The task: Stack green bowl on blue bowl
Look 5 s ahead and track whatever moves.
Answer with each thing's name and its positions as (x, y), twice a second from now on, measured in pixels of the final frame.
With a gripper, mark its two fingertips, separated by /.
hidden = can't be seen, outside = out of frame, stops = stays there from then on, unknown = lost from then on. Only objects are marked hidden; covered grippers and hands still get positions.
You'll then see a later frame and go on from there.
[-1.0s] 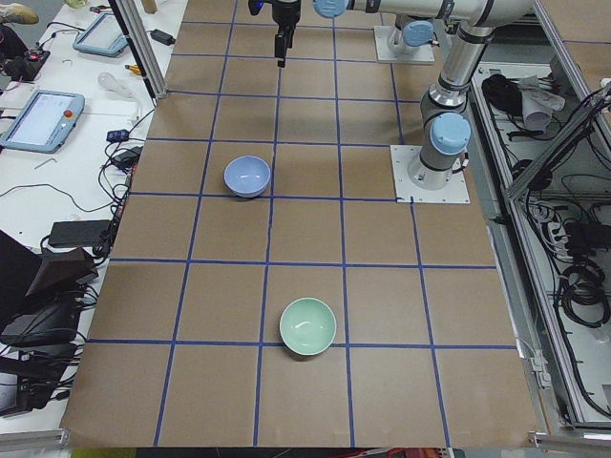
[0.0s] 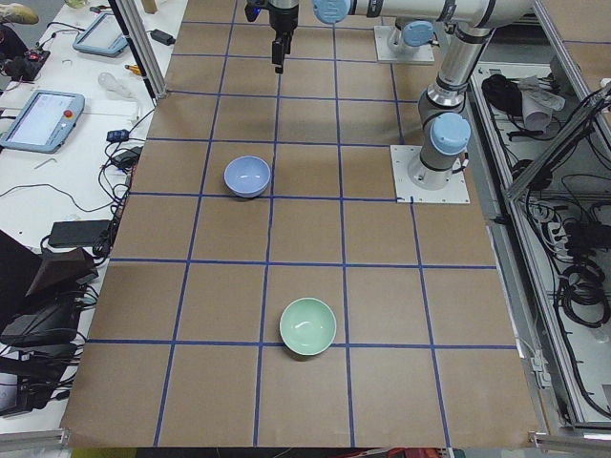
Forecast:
green bowl: (307, 326) (307, 326) (307, 326) (307, 326) (307, 326) (307, 326) (307, 326) (307, 326) (307, 326) (296, 316) (274, 294)
black robot gripper: (279, 73)/(288, 53) (280, 114)/(298, 94) (279, 165)/(307, 147) (287, 227)/(321, 215) (301, 290)/(338, 286) (308, 316)/(345, 315) (311, 322)/(347, 321) (315, 329)/(349, 328) (328, 329)/(339, 329) (320, 318)/(325, 318) (300, 300)/(306, 300)

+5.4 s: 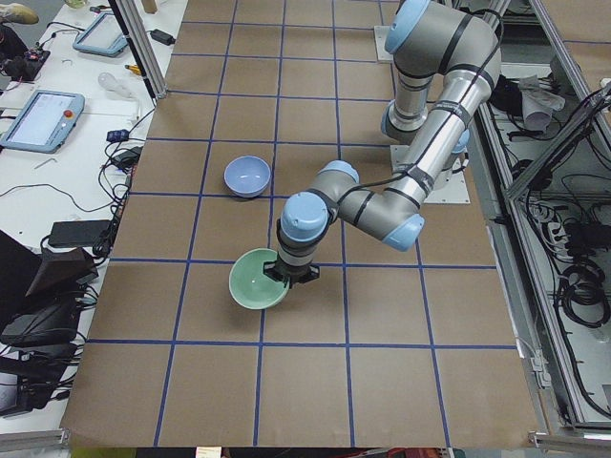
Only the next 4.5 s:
green bowl: (259, 279) (226, 203) (216, 156) (228, 162) (239, 168) (243, 172) stops
black robot gripper: (285, 286)/(291, 286) (251, 211)/(256, 212) (239, 164)/(244, 165) (250, 169)/(255, 169) (257, 171)/(266, 171) (251, 162)/(274, 162) (257, 136)/(284, 129) (275, 93)/(295, 75) (285, 76)/(294, 56) (291, 64)/(294, 44)

